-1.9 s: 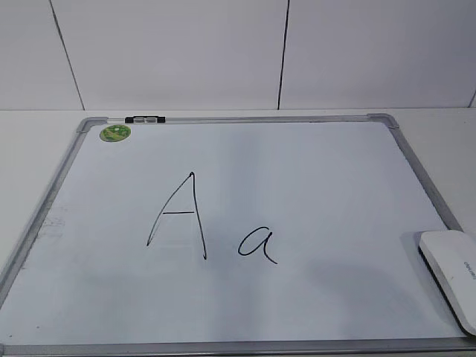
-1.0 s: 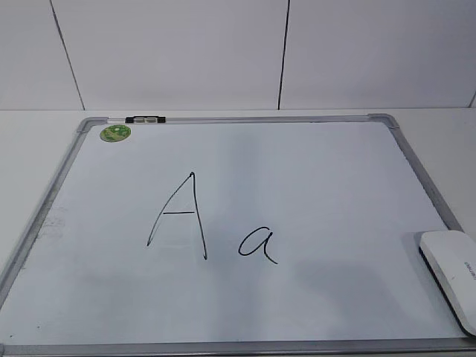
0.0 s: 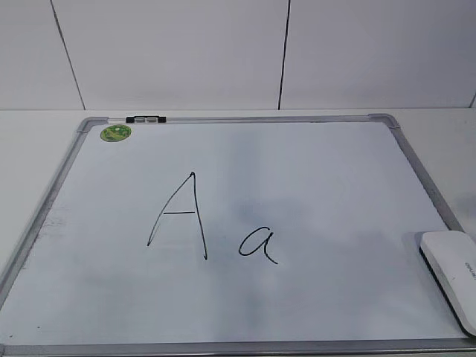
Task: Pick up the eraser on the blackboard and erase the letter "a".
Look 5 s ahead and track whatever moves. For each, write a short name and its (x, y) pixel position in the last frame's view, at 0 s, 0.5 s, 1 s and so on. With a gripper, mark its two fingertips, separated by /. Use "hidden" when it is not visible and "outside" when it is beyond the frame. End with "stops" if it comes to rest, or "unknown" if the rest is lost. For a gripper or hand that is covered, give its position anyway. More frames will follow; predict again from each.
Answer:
right gripper: outside outside outside outside outside (460, 287)/(475, 278) (445, 288)/(475, 279) (440, 288)/(475, 279) (439, 288)/(475, 279) stops

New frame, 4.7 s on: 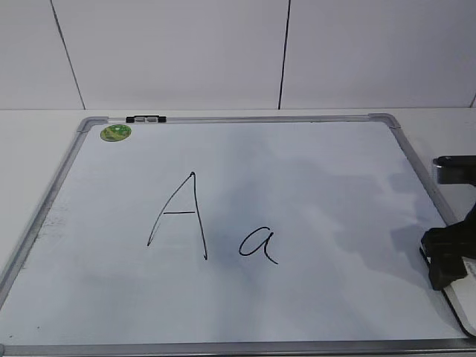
white board eraser: (459, 280) (459, 280) (459, 280) (463, 272) (467, 263) (439, 248) (393, 240) (366, 250) (363, 252) (360, 254) (358, 255)
right gripper: (435, 287)/(475, 278) (435, 286)/(475, 277) (436, 286)/(475, 276) (440, 275)/(475, 266) (444, 265)/(475, 257) (409, 251)/(456, 238) (360, 247)/(412, 229) (335, 257)/(386, 239) (332, 260)/(382, 241) (328, 263)/(379, 243) (326, 264)/(377, 245)

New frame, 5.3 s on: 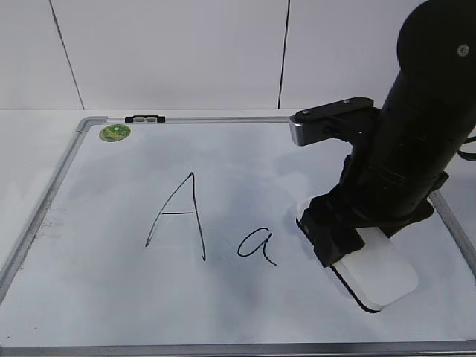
white board eraser: (358, 255) (358, 255) (358, 255) (358, 255) (358, 255) (348, 249) (324, 236) (305, 229) (300, 235) (277, 249) (271, 254)
left gripper: outside (9, 220)/(0, 224) (28, 221)/(7, 225) (36, 225)/(18, 230) (39, 228)/(26, 232) (38, 227)/(29, 231) stops
right gripper: (326, 264)/(377, 245) (326, 264)/(377, 245) (326, 264)/(377, 245) (326, 264)/(377, 245) (327, 264)/(377, 244) (317, 258)/(367, 237) (295, 245)/(343, 222) (279, 239)/(324, 214) (276, 246)/(320, 220) (253, 261)/(295, 231) (247, 266)/(290, 235)

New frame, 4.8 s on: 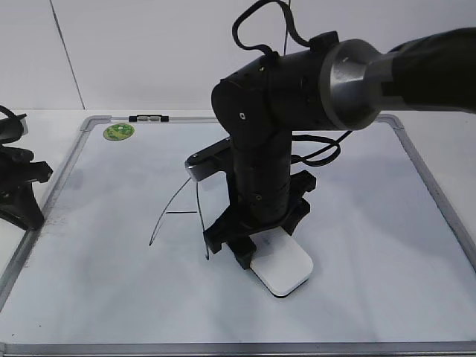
white board eraser: (269, 255) (276, 251) (299, 230) (321, 210) (354, 199) (408, 208) (440, 209) (450, 214) (449, 218) (446, 221) (442, 220)
right gripper: (245, 267)/(287, 237) (252, 262)/(295, 232) (273, 238)/(318, 214) (294, 215)/(341, 195) (325, 201)/(374, 186) (377, 208)/(431, 196) (408, 210)/(465, 199) (420, 217)/(475, 205) (418, 220)/(474, 212) (415, 223)/(472, 217) (412, 222)/(470, 217)

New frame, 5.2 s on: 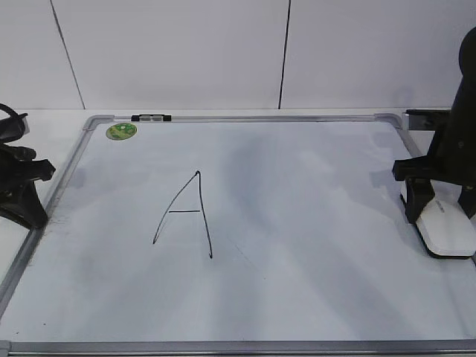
left gripper: (43, 225)/(34, 229) (43, 225)/(34, 229) (43, 225)/(34, 229) (46, 223)/(34, 227) (54, 212)/(31, 218) outside outside outside outside outside outside
right gripper: (411, 221)/(469, 216) (411, 220)/(468, 216) (411, 221)/(468, 217) (412, 217)/(470, 216) (419, 198)/(471, 197) (443, 153)/(474, 152) (467, 109)/(475, 107) outside outside outside outside

